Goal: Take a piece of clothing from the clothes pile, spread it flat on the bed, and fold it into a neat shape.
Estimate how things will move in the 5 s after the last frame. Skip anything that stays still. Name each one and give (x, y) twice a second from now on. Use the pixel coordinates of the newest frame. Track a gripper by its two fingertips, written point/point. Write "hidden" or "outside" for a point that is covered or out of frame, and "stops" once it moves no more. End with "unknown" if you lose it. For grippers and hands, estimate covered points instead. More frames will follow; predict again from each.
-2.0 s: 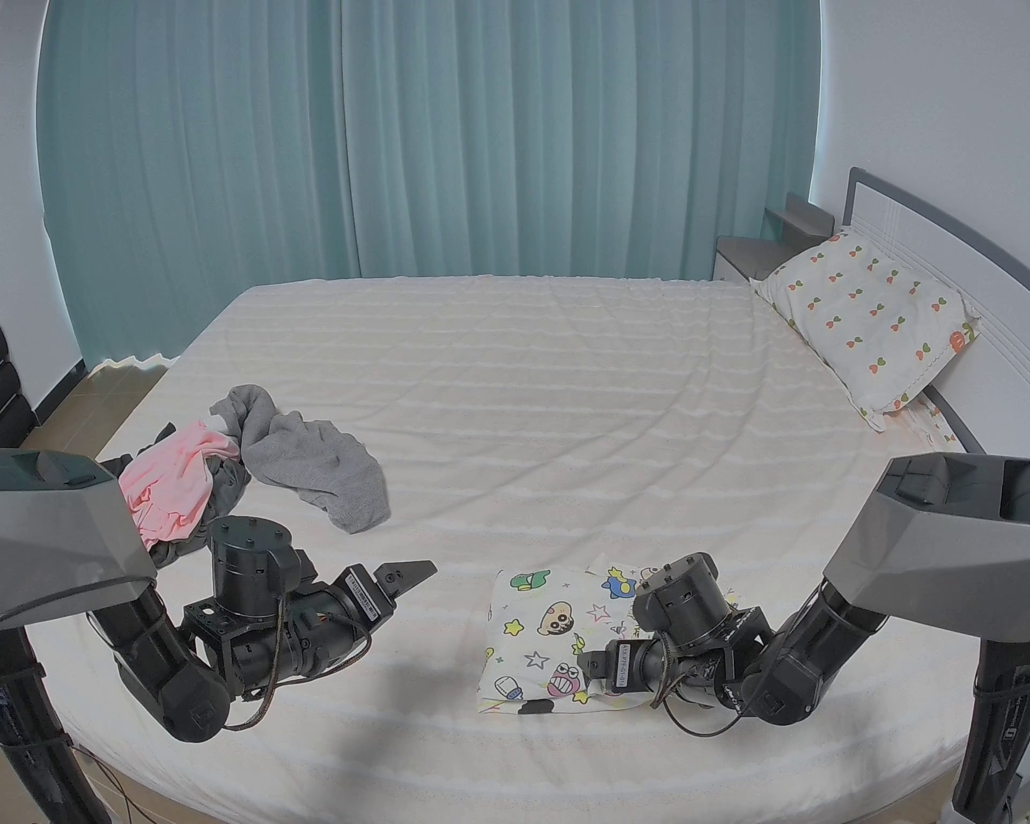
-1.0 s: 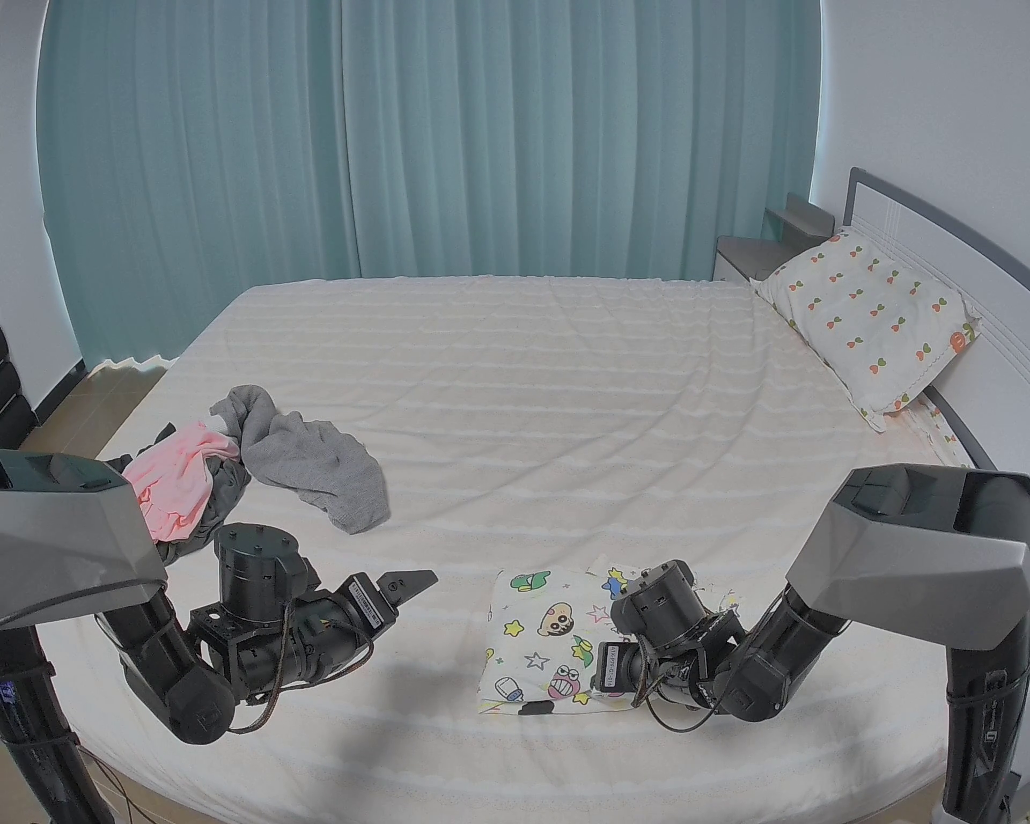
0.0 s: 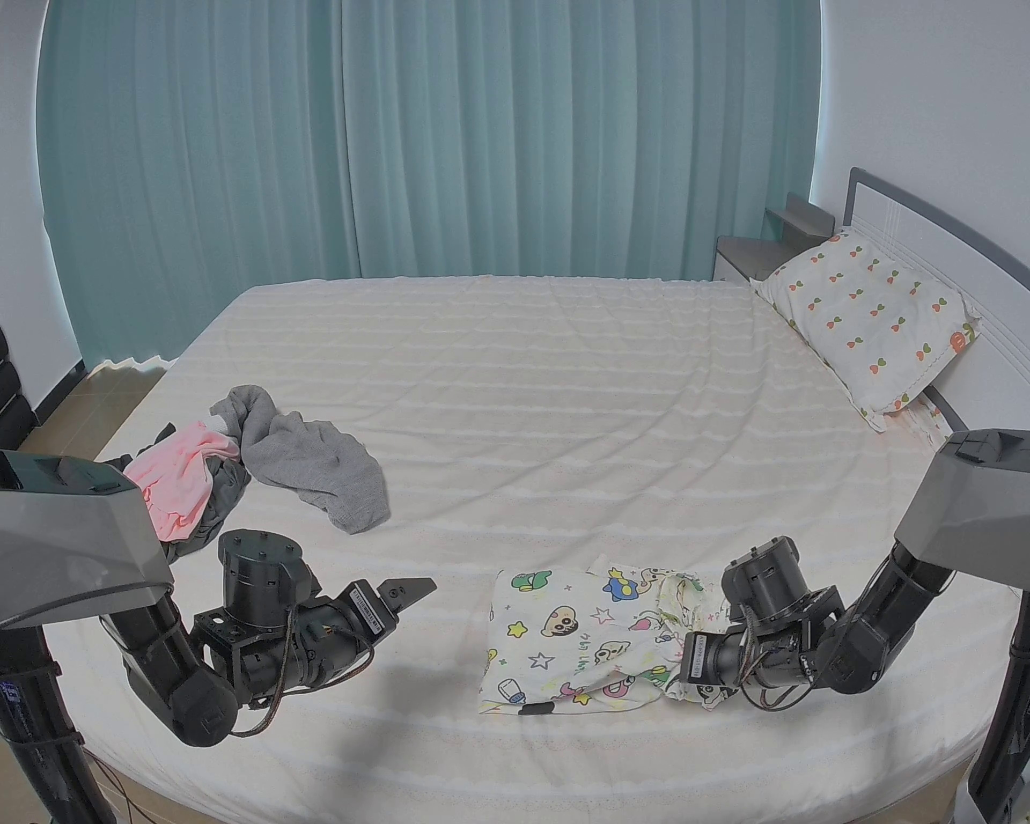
robot's right gripper: (690, 664)/(694, 664) (711, 672)/(724, 674) (692, 626)/(754, 642) (682, 583)/(741, 597) (699, 594)/(702, 594) (713, 555)/(715, 556) (709, 563)/(734, 567) (710, 603)/(762, 611) (686, 661)/(736, 665) (675, 664)/(714, 669) (721, 668)/(723, 669)

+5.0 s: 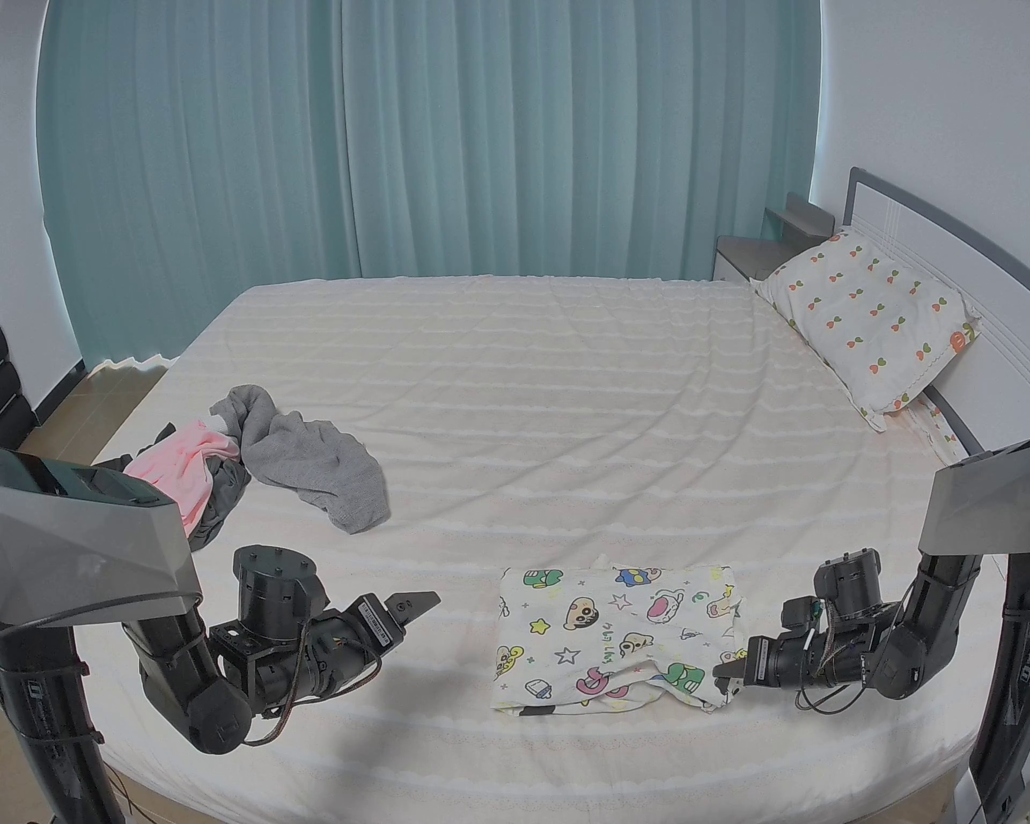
robot's left gripper: (380, 642)/(434, 598) (380, 642)/(434, 599) (388, 647)/(443, 604) (432, 654)/(499, 625) (476, 633)/(547, 624) (499, 625)/(569, 619) (504, 625)/(575, 620) (544, 618)/(550, 618) (531, 620)/(535, 619) (522, 620)/(526, 620) (510, 630)/(514, 629)
robot's right gripper: (721, 668)/(723, 669) (740, 685)/(743, 685) (727, 685)/(761, 682) (725, 637)/(774, 644) (709, 619)/(757, 630) (700, 635)/(750, 640) (680, 632)/(732, 635) (696, 630)/(703, 631) (695, 632)/(698, 632) stops

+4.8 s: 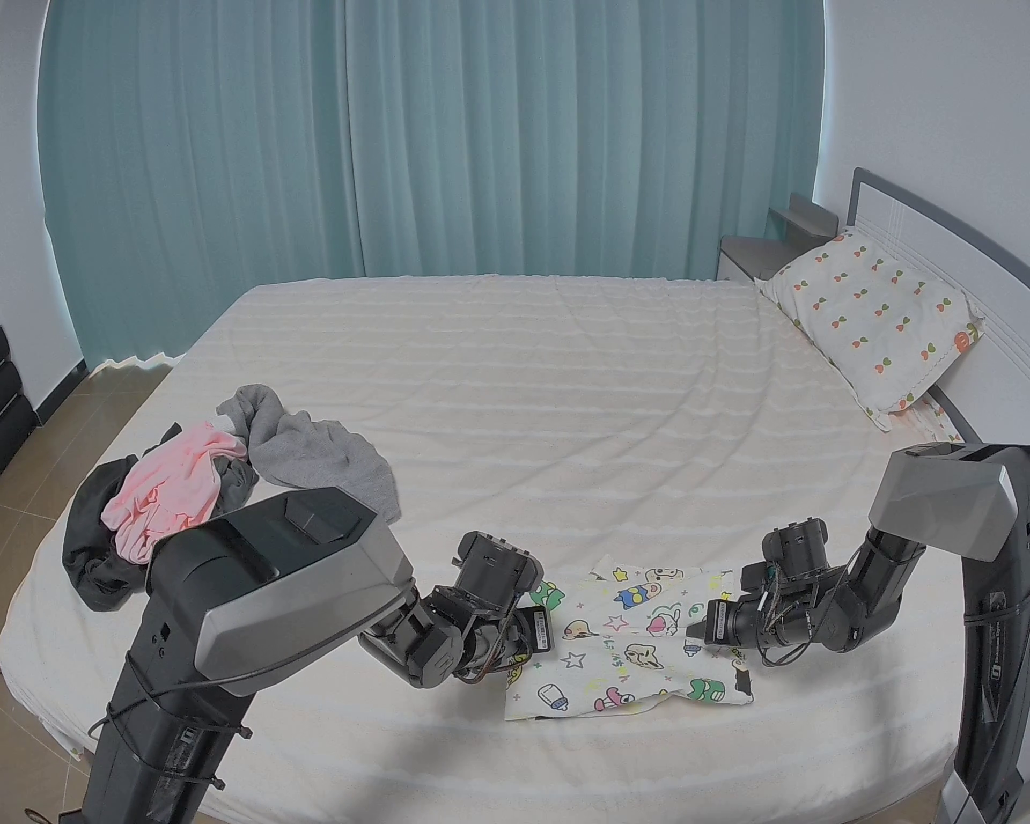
white cartoon-print garment: (628, 639) (620, 642) (614, 648) (608, 654) (601, 660) stops
robot's left gripper: (517, 626)/(521, 625) (503, 628)/(507, 628) (492, 630)/(496, 630) (490, 634)/(495, 633) (440, 657)/(512, 648) (412, 686)/(488, 687) (380, 605)/(458, 582) (259, 523)/(347, 483) (47, 505)/(109, 464) outside outside
robot's right gripper: (693, 629)/(697, 629) (681, 632)/(684, 632) (667, 638)/(670, 638) (665, 640)/(668, 641) (655, 655)/(713, 654) (690, 679)/(749, 660) (698, 611)/(761, 605) (769, 547)/(835, 536) (947, 547)/(997, 530) (1001, 626)/outside (976, 691)/outside

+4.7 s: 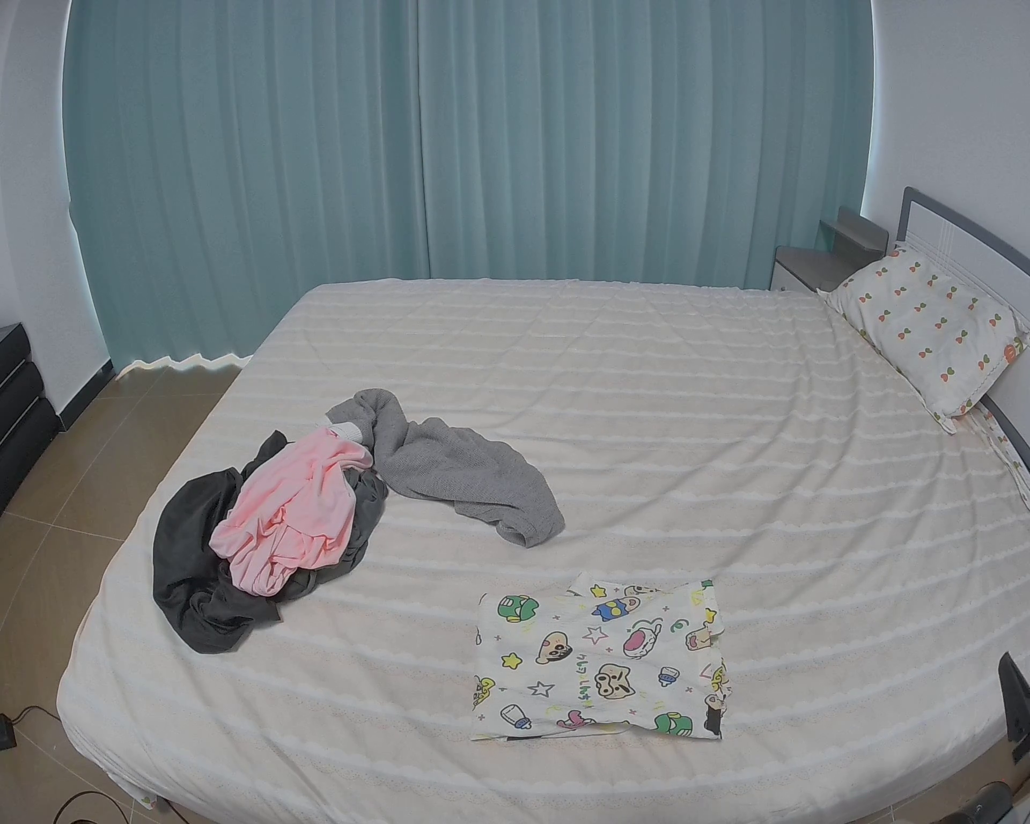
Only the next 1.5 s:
robot's left gripper: outside (5, 657)/(66, 679) (65, 686)/(142, 744) (78, 693)/(158, 764)
robot's right gripper: (1004, 661)/outside (961, 704)/(1021, 649) (949, 714)/(1010, 663) (962, 700)/(1018, 658)

